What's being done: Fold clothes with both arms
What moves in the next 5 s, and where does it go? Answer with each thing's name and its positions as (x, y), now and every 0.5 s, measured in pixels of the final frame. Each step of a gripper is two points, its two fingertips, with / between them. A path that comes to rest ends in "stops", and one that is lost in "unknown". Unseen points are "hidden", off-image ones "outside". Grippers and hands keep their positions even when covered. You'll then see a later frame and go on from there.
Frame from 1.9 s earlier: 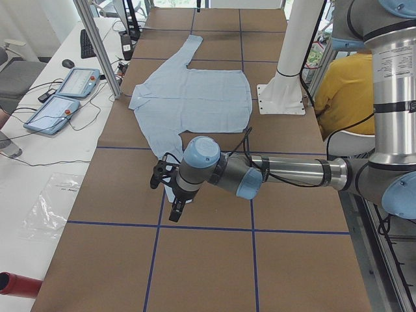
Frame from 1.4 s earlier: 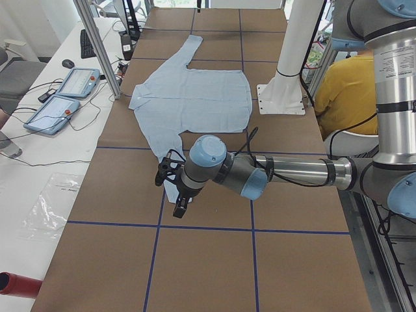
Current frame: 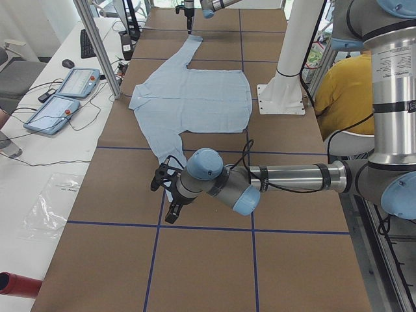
robot's left gripper: (168, 217)/(178, 195) (168, 218)/(178, 196) (169, 218)/(179, 196) (170, 219)/(180, 197) (170, 218)/(180, 197) (171, 219)/(180, 197) (173, 216)/(183, 194) (176, 216)/(185, 194) (177, 213)/(187, 191) (180, 203)/(189, 183) (182, 206)/(187, 185)
robot's right gripper: (190, 34)/(190, 30) (190, 36)/(191, 32) (189, 38)/(191, 34) (190, 38)/(191, 36) (189, 37)/(189, 37) (185, 41)/(185, 41) (172, 65)/(172, 65) (164, 90)/(164, 90) (165, 101)/(165, 101) (166, 104)/(169, 104) (167, 101)/(178, 101)

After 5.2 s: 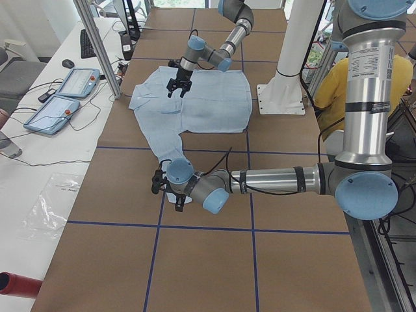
light blue shirt: (187, 111) (187, 111) (187, 111) (187, 111) (187, 111) (187, 111) (187, 111) (188, 109) (189, 106) (191, 102) (191, 101)
robot's left gripper: (181, 205)/(185, 185) (178, 204)/(182, 186) (175, 204)/(179, 189) (175, 207)/(178, 193) (175, 206)/(178, 194) (176, 205)/(179, 195) (177, 204)/(179, 198) (176, 185)/(176, 185) (181, 125)/(181, 125) (182, 83)/(182, 83) (178, 70)/(178, 70)
robot's right gripper: (170, 98)/(181, 98) (177, 90)/(189, 90) (185, 83)/(195, 83) (187, 82)/(197, 82) (189, 80)/(200, 80) (190, 79)/(200, 79) (190, 79)/(200, 79) (190, 78)/(200, 78) (184, 69)/(194, 68) (184, 62)/(192, 61) (188, 53)/(195, 50)

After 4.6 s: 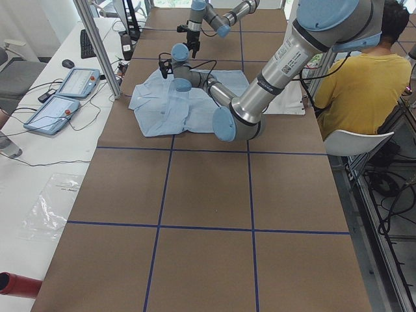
robot's left gripper: (179, 77)/(179, 77) (181, 70)/(181, 70) (192, 72)/(190, 64) (200, 72)/(195, 58) (205, 79)/(201, 66) (205, 82)/(201, 69) (204, 82)/(200, 70) (204, 83)/(200, 70) (204, 83)/(200, 70) (204, 84)/(200, 72) (208, 99)/(204, 87)
robot's right gripper: (185, 61)/(193, 59) (189, 51)/(196, 48) (190, 46)/(197, 42) (198, 49)/(204, 45) (218, 60)/(225, 56) (235, 69)/(242, 62) (239, 74)/(245, 67) (237, 74)/(242, 68) (237, 75)/(241, 69) (239, 72)/(239, 72) (238, 70)/(238, 70)

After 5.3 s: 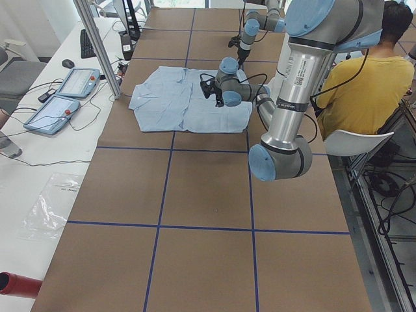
light blue shirt: (191, 101) (191, 101) (191, 101) (191, 101) (191, 101) (191, 101) (191, 101) (191, 101) (188, 100) (185, 99) (179, 99)
robot's left gripper: (216, 106)/(212, 95) (230, 122)/(225, 111) (239, 130)/(235, 121) (240, 132)/(237, 125) (240, 132)/(237, 127) (240, 132)/(238, 127) (241, 131)/(239, 128) (243, 129)/(242, 129) (243, 120)/(243, 120) (222, 102)/(222, 102) (196, 99)/(196, 98)
robot's right gripper: (238, 69)/(238, 69) (237, 69)/(237, 69) (237, 69)/(237, 69) (237, 69)/(237, 69) (237, 69)/(237, 69) (237, 69)/(237, 69) (237, 70)/(237, 70) (237, 70)/(237, 70) (233, 68)/(233, 68) (220, 61)/(220, 61) (206, 54)/(206, 54)

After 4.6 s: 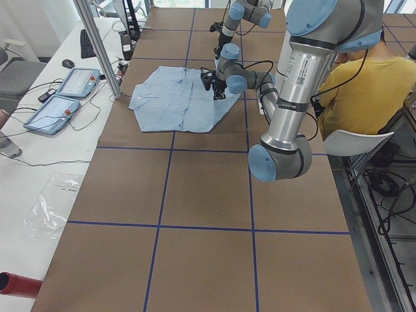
light blue shirt: (185, 99) (178, 99) (171, 100) (169, 100) stops
robot's left gripper: (215, 100)/(215, 100) (191, 100)/(191, 100) (172, 108)/(172, 108) (159, 111)/(159, 111) (148, 115)/(148, 115) (146, 121)/(146, 120) (146, 122)/(146, 122) (145, 120)/(145, 120) (144, 123)/(144, 123) stops
robot's right gripper: (217, 59)/(217, 59) (203, 53)/(203, 53) (185, 57)/(185, 57) (171, 61)/(171, 61) (165, 64)/(165, 64) (163, 66)/(163, 66) (162, 66)/(162, 66) (161, 64)/(161, 64) (158, 66)/(161, 64) (162, 64)/(169, 59) (184, 68)/(191, 64)

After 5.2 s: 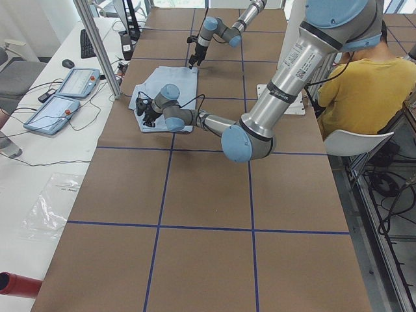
light blue shirt: (166, 100) (166, 100) (166, 100) (180, 95) (195, 89) (207, 86) (217, 85) (226, 85) stops
robot's left gripper: (145, 125)/(144, 121) (146, 126)/(145, 122) (146, 128)/(146, 124) (146, 128)/(145, 124) (150, 118)/(150, 114) (168, 109)/(167, 105) (189, 105)/(188, 100) (208, 109)/(205, 103) (216, 113)/(213, 105) (218, 115)/(215, 108) (218, 116)/(215, 110)
robot's right gripper: (190, 69)/(198, 66) (194, 69)/(201, 67) (192, 70)/(195, 69) (193, 68)/(193, 68) (218, 60)/(218, 60) (260, 58)/(260, 58) (270, 60)/(272, 54) (238, 59)/(246, 52) (219, 55)/(227, 49) (216, 58)/(225, 52) (217, 59)/(225, 53)

